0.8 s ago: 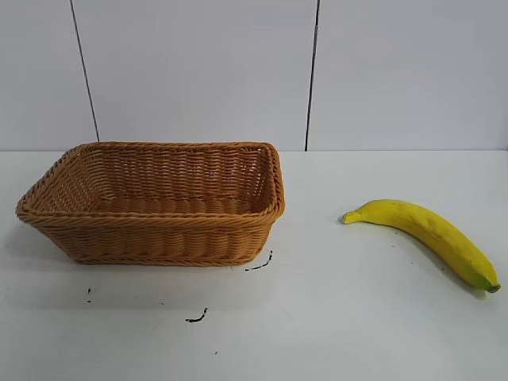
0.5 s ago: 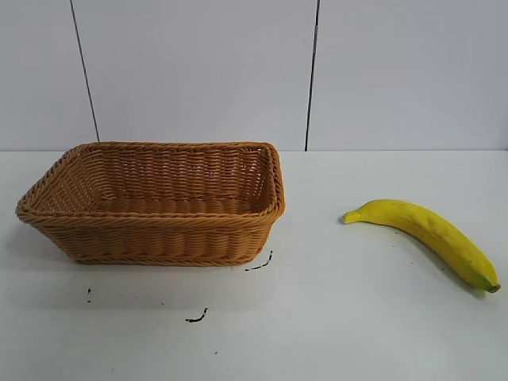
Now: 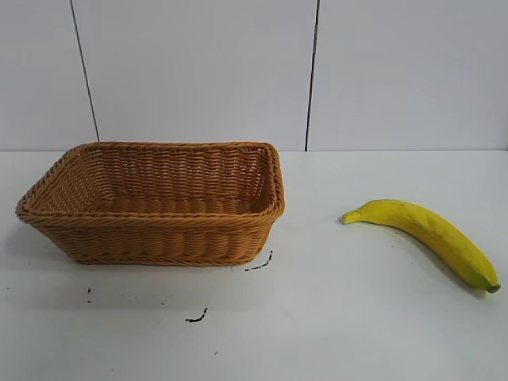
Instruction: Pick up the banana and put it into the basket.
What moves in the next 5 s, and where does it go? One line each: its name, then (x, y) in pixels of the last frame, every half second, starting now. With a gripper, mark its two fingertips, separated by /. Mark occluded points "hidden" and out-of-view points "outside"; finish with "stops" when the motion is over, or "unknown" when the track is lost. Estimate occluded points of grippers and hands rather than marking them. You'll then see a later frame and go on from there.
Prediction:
yellow banana: (430, 234) (430, 234) (430, 234) (430, 234) (431, 234) (432, 233) (438, 208) (444, 135) (395, 75) (238, 94) (169, 129)
black robot gripper: outside outside outside (422, 225)/(485, 210) (421, 232)/(472, 218) (420, 241)/(457, 229) (426, 222)/(457, 209) (435, 151)/(468, 137) (381, 90)/(415, 73) (233, 111)/(261, 92) (171, 143)/(182, 130)

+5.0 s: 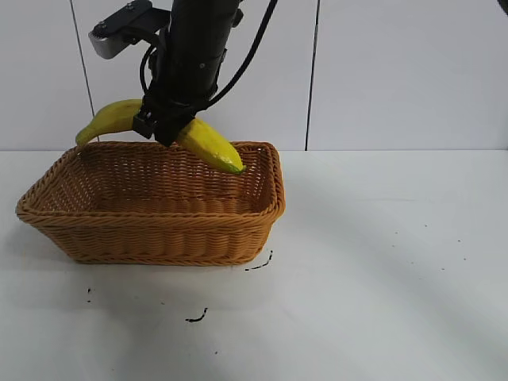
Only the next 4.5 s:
yellow banana: (164, 132) (163, 170) (164, 183) (165, 196) (165, 201) stops
black robot gripper: (166, 146)/(176, 133) (165, 183)/(176, 169) (187, 147)/(221, 135) (208, 111)/(266, 101) (310, 91)/(374, 87) (381, 87)/(448, 89) (417, 100)/(499, 102) outside outside outside

